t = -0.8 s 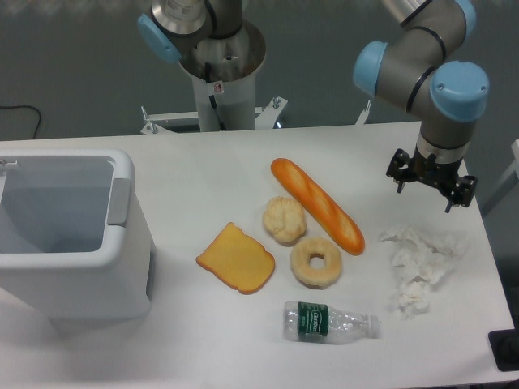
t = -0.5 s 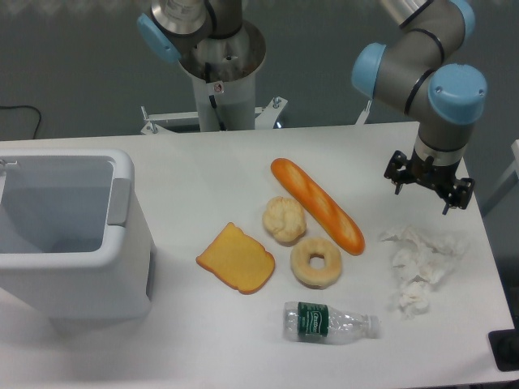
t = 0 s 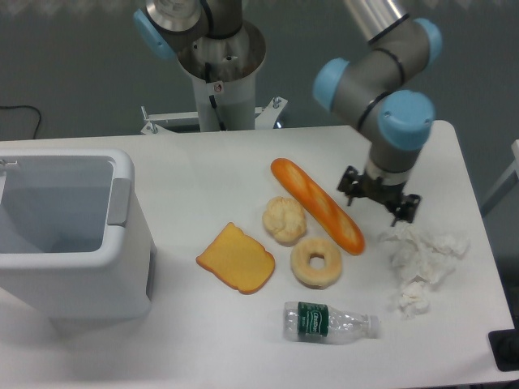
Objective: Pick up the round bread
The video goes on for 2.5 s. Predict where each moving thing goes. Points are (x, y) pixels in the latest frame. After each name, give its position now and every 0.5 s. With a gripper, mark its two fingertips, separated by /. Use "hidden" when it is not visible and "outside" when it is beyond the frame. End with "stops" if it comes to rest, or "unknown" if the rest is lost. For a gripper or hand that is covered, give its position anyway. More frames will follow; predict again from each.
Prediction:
round bread roll: (284, 220) (284, 220) (284, 220) (284, 220) (295, 221) (349, 224)
gripper: (395, 221)/(355, 203) (335, 227)/(298, 206) (325, 232)/(290, 211) (310, 225)/(285, 211) (300, 219)/(300, 219) (365, 219)/(362, 218)

